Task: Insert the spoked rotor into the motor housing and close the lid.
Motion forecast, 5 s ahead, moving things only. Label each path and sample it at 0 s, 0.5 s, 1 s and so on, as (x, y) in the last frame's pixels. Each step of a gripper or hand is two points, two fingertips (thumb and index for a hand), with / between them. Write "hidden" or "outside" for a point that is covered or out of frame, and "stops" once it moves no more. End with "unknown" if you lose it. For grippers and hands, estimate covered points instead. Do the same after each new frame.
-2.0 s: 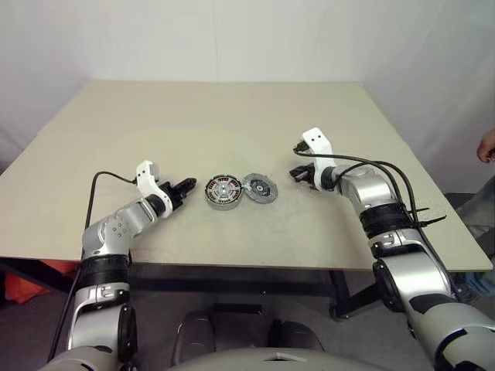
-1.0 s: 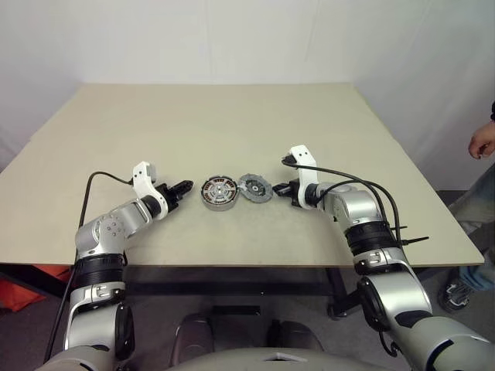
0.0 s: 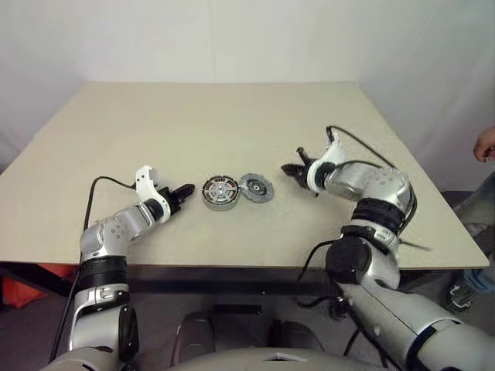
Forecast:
gray round lid: (256, 188) (259, 188) (257, 188) (255, 187) (253, 187) (248, 183) (244, 179) (242, 172) (237, 164) stops
right gripper: (282, 167)/(283, 169) (299, 193)/(301, 195) (291, 196)/(293, 197) (281, 199)/(282, 199) (271, 202)/(272, 201) (261, 196)/(262, 195) (252, 190)/(254, 189) (244, 181)/(245, 179) (238, 169)/(239, 167) (234, 168)/(236, 166) (231, 165)/(233, 163)
human hand: (489, 158)/(483, 162) (493, 162)/(490, 165) (487, 162)/(483, 165) (479, 161)/(474, 164) (470, 159)/(466, 163) (468, 156)/(463, 160) (468, 155)/(463, 158) (474, 155)/(469, 158) stops

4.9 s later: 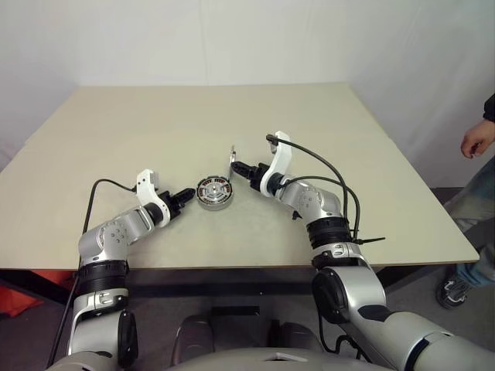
round metal motor housing: (215, 193) (215, 193) (216, 190) (221, 190) (226, 186) (229, 187) (232, 188) (234, 189) (239, 189) stops
gray round lid: (232, 162) (238, 166) (236, 163) (233, 157) (232, 148) (236, 151) (238, 154) (238, 155) (241, 158) (240, 164) (239, 166)
right gripper: (231, 165)/(233, 163) (231, 164)/(233, 163) (235, 165)/(237, 163) (237, 163)/(240, 160) (238, 155)/(242, 152) (242, 158)/(246, 155) (244, 161)/(248, 158) (245, 161)/(249, 158) (249, 164)/(253, 159) (249, 169)/(253, 163) (248, 177)/(256, 164)

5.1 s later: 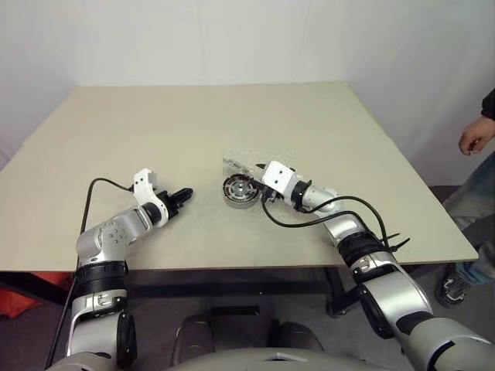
round metal motor housing: (241, 191) (241, 191) (241, 191) (241, 191) (235, 188) (225, 185) (215, 185) stops
gray round lid: (238, 166) (234, 177) (234, 177) (234, 177) (228, 176) (222, 175) stops
right gripper: (248, 179)/(256, 165) (242, 182)/(254, 158) (272, 172)/(282, 153) (263, 194)/(276, 172) (249, 201)/(260, 178) (233, 198)/(243, 177) (210, 199)/(220, 179) (217, 186)/(227, 175) (251, 171)/(256, 169) (245, 173)/(248, 171) (235, 170)/(238, 169)
human hand: (473, 151)/(469, 155) (472, 150)/(467, 154) (474, 149)/(469, 153) (474, 149)/(469, 153) (468, 147)/(463, 151) (463, 145)/(458, 149) (463, 145)/(458, 149) (463, 145)/(458, 149) (468, 146)/(463, 150) stops

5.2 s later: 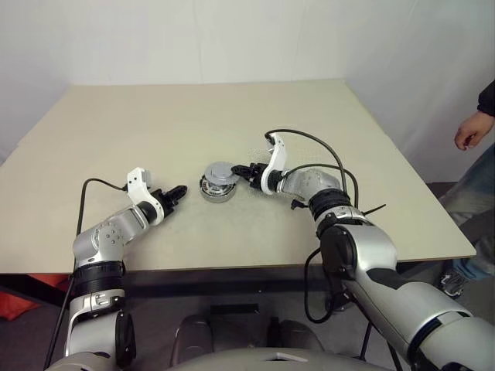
gray round lid: (222, 173) (219, 175) (217, 178) (217, 178) (217, 179) (216, 180) (214, 180) (214, 180) (214, 180) (214, 180) (220, 179)
right gripper: (231, 169)/(234, 169) (230, 170)/(233, 169) (231, 169)/(233, 168) (230, 171)/(233, 169) (229, 163)/(235, 161) (219, 162)/(233, 152) (206, 184)/(224, 167) (207, 181)/(225, 165) (207, 182)/(224, 166) (205, 183)/(222, 167) (203, 174)/(221, 159)

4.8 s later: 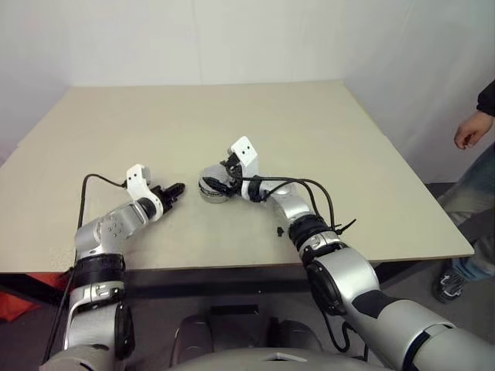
round metal motor housing: (217, 186) (224, 185) (240, 189) (235, 190) (226, 191) stops
gray round lid: (217, 179) (224, 179) (240, 182) (235, 183) (226, 183) stops
left gripper: (185, 184)/(184, 188) (207, 171)/(206, 175) (224, 175)/(223, 179) (218, 177)/(217, 181) (205, 179)/(204, 183) (203, 179)/(203, 183) (201, 180)/(200, 184) (199, 180)/(198, 184) (195, 179)/(194, 183) stops
right gripper: (202, 178)/(220, 162) (206, 169)/(224, 153) (211, 164)/(229, 150) (215, 167)/(233, 154) (220, 173)/(238, 159) (212, 178)/(230, 162) (212, 182)/(230, 167) (211, 185)/(228, 169) (214, 189)/(230, 170) stops
human hand: (469, 146)/(465, 150) (483, 154)/(478, 157) (493, 162)/(493, 165) (484, 156)/(481, 159) (469, 146)/(464, 149) (469, 145)/(463, 148) stops

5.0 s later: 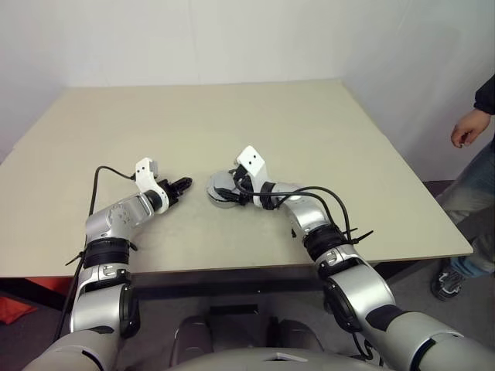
left gripper: (192, 179)/(191, 182) (191, 179)/(190, 182) (191, 179)/(190, 182) (190, 179)/(190, 182) (190, 179)/(189, 182) (190, 179)/(189, 182) (189, 180)/(189, 184) (191, 180)/(190, 184) (201, 174)/(200, 178) (221, 166)/(220, 170) (235, 179)/(234, 182)
human hand: (466, 144)/(460, 148) (466, 145)/(461, 148) (466, 145)/(460, 149) (464, 145)/(459, 149) (464, 146)/(459, 150) (465, 146)/(459, 151) (462, 148)/(457, 153) (463, 148)/(457, 153) (467, 153)/(463, 158) stops

